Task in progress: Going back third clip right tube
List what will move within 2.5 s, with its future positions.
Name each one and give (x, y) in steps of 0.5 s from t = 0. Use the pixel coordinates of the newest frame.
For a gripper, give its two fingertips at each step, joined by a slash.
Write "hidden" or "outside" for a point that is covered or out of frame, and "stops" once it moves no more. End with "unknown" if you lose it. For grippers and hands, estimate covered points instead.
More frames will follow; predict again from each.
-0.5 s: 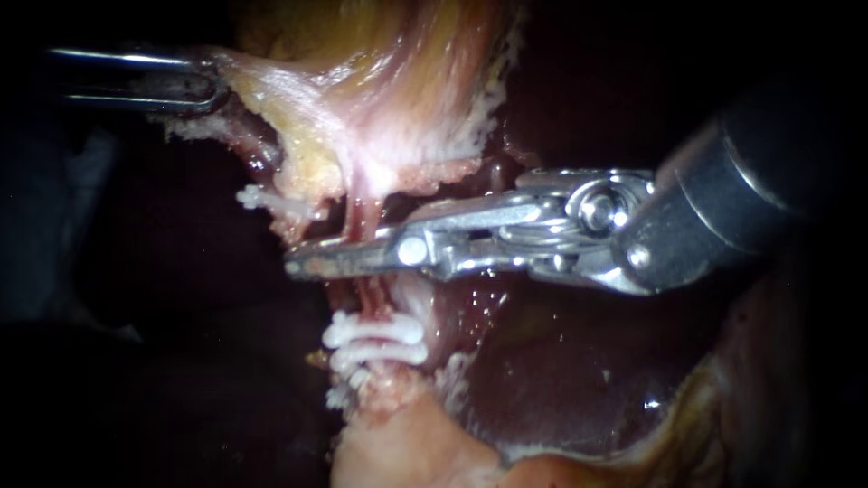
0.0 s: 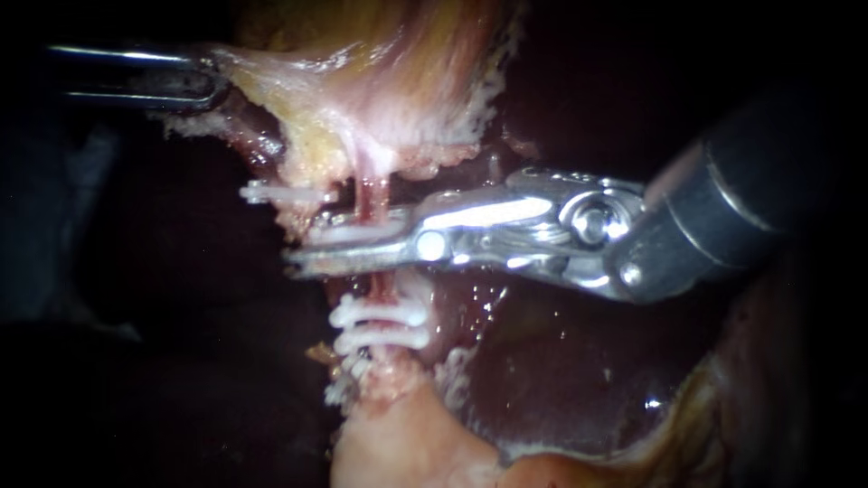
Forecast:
white surgical clip: (357, 233) (364, 222) (361, 221) (361, 220) (373, 220) (380, 221)
left gripper: (222, 62)/(224, 95) (222, 64)/(224, 96) (221, 65)/(222, 98) (220, 66)/(221, 99) (235, 66)/(237, 98) (244, 65)/(247, 98)
right gripper: (301, 230)/(287, 264) (330, 211)/(305, 267) (364, 198)/(340, 263) (473, 207)/(469, 291) (503, 221)/(501, 311) (521, 229)/(521, 323)

